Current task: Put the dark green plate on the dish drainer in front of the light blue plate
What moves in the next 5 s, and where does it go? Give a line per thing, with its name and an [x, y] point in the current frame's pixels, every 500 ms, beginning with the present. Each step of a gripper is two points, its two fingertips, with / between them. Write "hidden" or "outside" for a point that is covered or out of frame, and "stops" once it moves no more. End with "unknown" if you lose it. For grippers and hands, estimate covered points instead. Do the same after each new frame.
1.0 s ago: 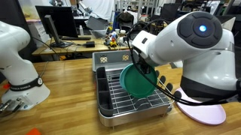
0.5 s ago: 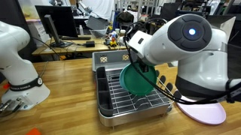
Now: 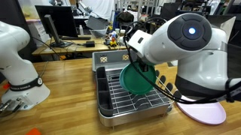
gripper: [137, 59]/[137, 60] [137, 58]/[137, 59] [136, 58]/[136, 59] [136, 60]/[136, 61] [137, 58]/[138, 62] [138, 52]/[140, 65] [140, 47]/[142, 63] [142, 44]/[143, 59] [148, 40]/[147, 54] [142, 61]/[142, 79] [135, 74]/[135, 98]

